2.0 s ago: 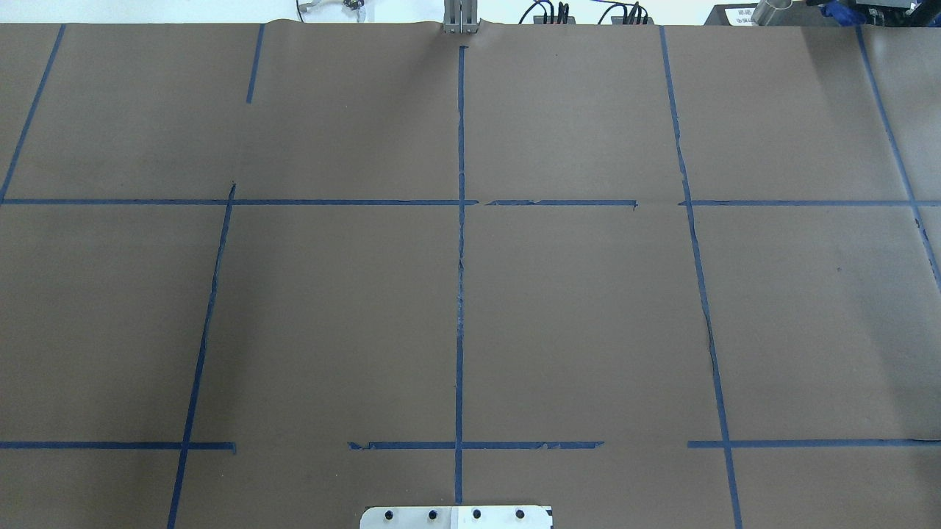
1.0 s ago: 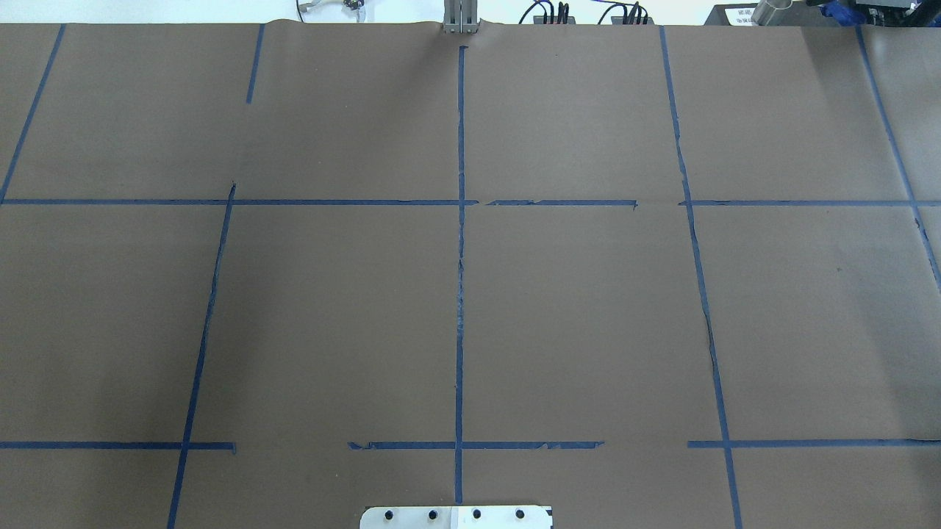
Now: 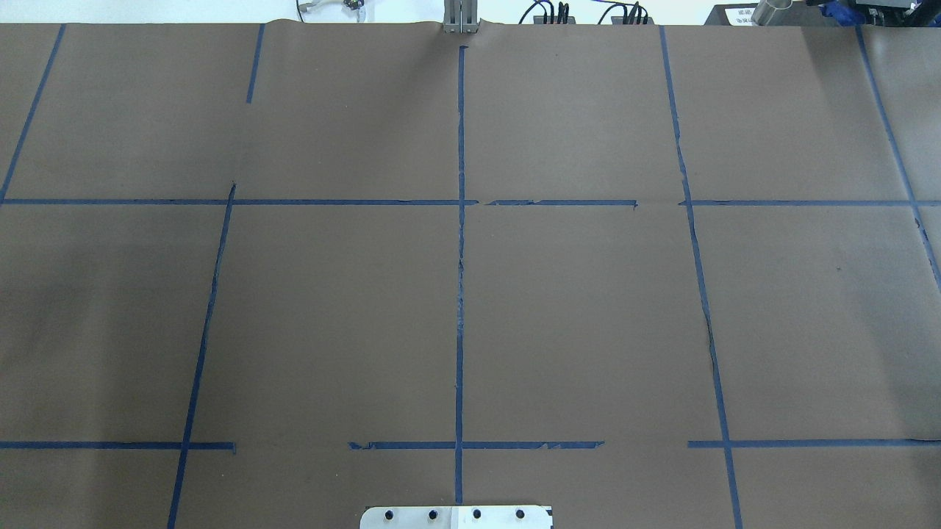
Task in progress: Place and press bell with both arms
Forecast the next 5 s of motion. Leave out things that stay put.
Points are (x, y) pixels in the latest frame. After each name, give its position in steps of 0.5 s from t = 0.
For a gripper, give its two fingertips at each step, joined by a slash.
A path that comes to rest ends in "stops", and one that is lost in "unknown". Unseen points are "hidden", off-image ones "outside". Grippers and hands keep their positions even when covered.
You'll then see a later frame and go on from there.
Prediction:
small blue bell: hidden hidden hidden hidden hidden (2, 328) (105, 280) (282, 234) (400, 188) (442, 184) (455, 192)
robot's left gripper: outside outside outside outside outside outside (90, 282)/(127, 280) (280, 239)/(319, 232) (390, 194)/(426, 184) (427, 193)/(460, 183) (439, 199)/(475, 187)

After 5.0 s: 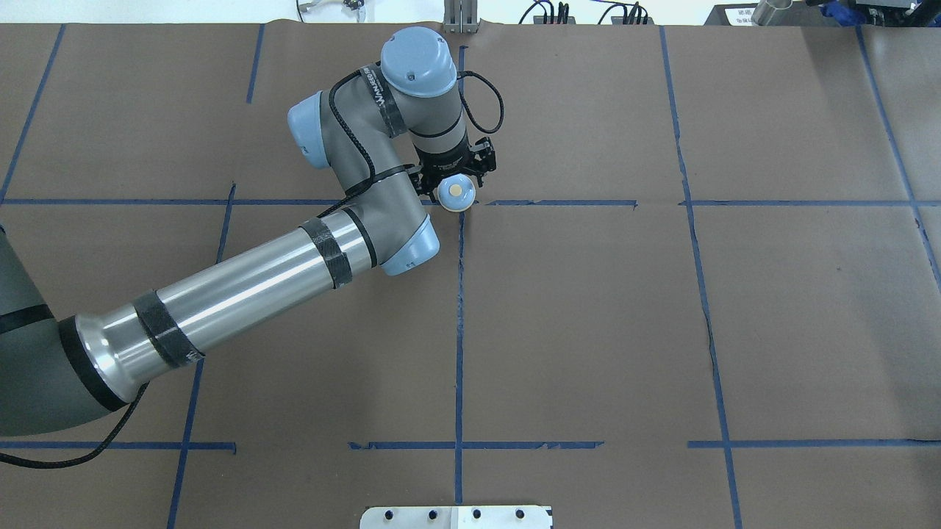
robot's left gripper: (438, 199)/(477, 186) (424, 185)/(474, 169) (305, 174)/(359, 165) (109, 185)/(164, 192) outside outside outside stops
robot's right gripper: outside outside outside (857, 199)/(898, 182) (665, 169)/(715, 162) (517, 168)/(574, 167) (440, 176)/(469, 176) (451, 183)/(451, 183) (458, 189)/(458, 189) (453, 181)/(453, 181) (467, 148)/(475, 149)

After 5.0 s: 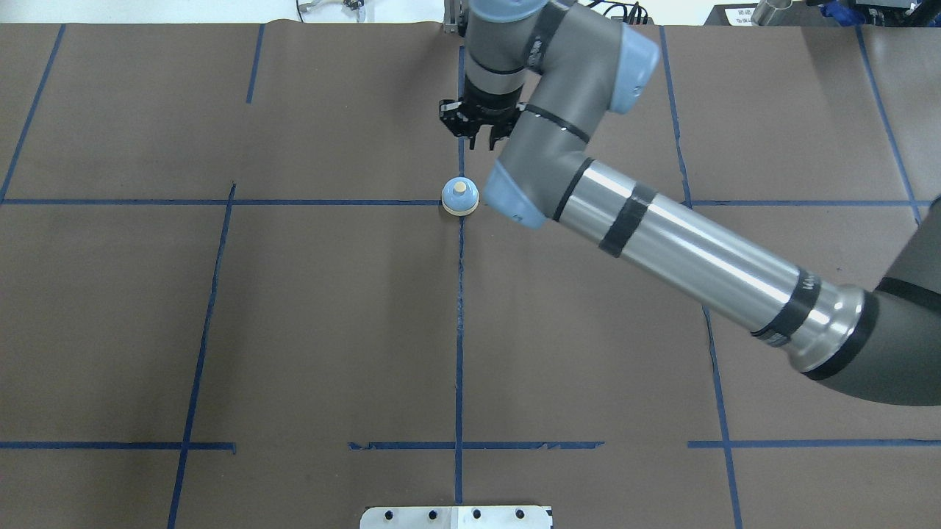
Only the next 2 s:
robot's right gripper: (474, 146)/(486, 146) (637, 134)/(683, 128) (843, 203)/(891, 185) outside outside

